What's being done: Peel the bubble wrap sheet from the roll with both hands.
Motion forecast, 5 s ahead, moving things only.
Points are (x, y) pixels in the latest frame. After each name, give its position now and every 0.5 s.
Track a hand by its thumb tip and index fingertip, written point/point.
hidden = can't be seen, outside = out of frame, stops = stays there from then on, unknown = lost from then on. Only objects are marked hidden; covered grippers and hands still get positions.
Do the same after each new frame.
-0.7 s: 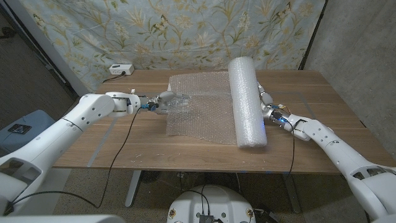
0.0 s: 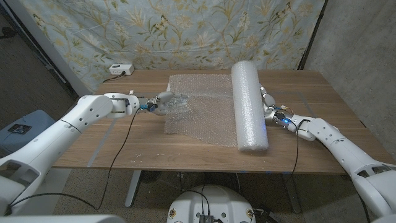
bubble wrap roll: (249, 105) (250, 108) (252, 110) (253, 109) (254, 107) (255, 107) (256, 109) (256, 111) (255, 112) stops
bubble wrap sheet: (202, 108) (201, 111) (201, 113) (200, 112) (200, 111) (200, 111) (199, 113) (198, 114) (197, 116) (195, 117) (194, 117)
left robot hand: (174, 95)/(187, 97) (173, 96)/(186, 98) (171, 98)/(184, 99) (169, 97)/(182, 99) (167, 96)/(180, 97) (165, 96)/(178, 97) (162, 96)/(175, 97) (159, 97)/(172, 98) (157, 97)/(170, 99) (154, 98)/(168, 99) (151, 98)/(165, 99)
right robot hand: (259, 84)/(249, 94) (260, 87)/(250, 96) (261, 90)/(251, 99) (261, 88)/(251, 98) (261, 85)/(251, 96) (261, 85)/(252, 96) (263, 86)/(253, 97) (264, 88)/(254, 99) (263, 89)/(253, 100) stops

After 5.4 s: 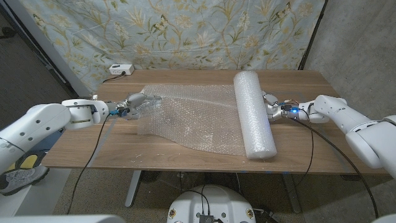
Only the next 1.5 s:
bubble wrap sheet: (193, 117) (189, 115) (186, 115) (184, 115)
left robot hand: (147, 97)/(161, 98) (142, 94)/(157, 96) (136, 93)/(152, 95) (136, 94)/(151, 95)

